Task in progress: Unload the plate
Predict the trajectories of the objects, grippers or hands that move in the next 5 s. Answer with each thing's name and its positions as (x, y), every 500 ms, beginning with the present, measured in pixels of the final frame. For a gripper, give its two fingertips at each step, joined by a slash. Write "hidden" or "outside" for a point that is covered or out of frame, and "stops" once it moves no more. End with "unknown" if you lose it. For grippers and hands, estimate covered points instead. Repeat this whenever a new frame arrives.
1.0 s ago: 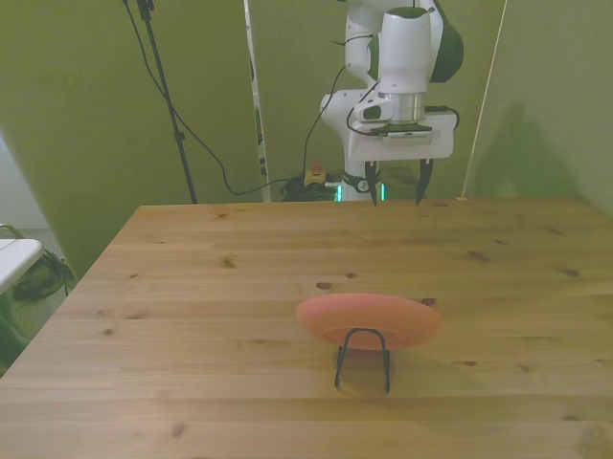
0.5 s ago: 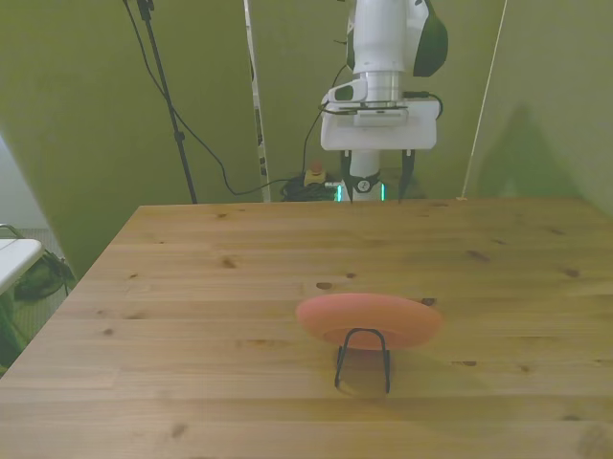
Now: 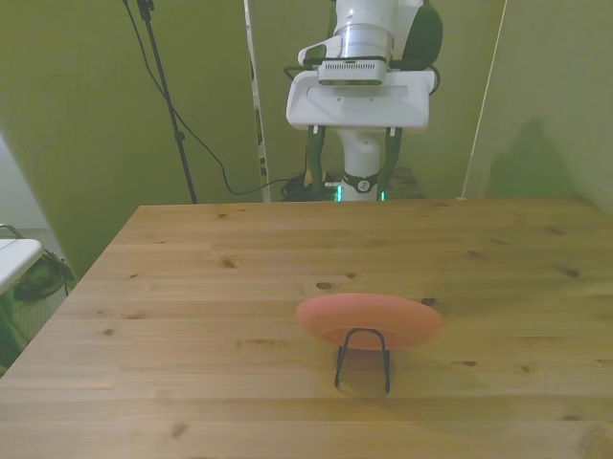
pink plate: (369, 321) (369, 321) (369, 321) (369, 321) (369, 321) (369, 321) (361, 322) (353, 322) (379, 257) (389, 234) (383, 251)
black wire plate stand: (363, 358) (363, 358) (363, 358) (363, 358) (363, 358) (363, 358) (356, 365) (350, 372) stops
gripper: (321, 192)/(376, 196) (336, 234)/(397, 242) (369, 243)/(436, 250) (384, 290)/(453, 302) (387, 298)/(457, 309) (396, 304)/(446, 313) (409, 307)/(429, 310) (424, 302)/(424, 302) (441, 219)/(441, 219) (454, 234)/(454, 234) (428, 268)/(428, 268)

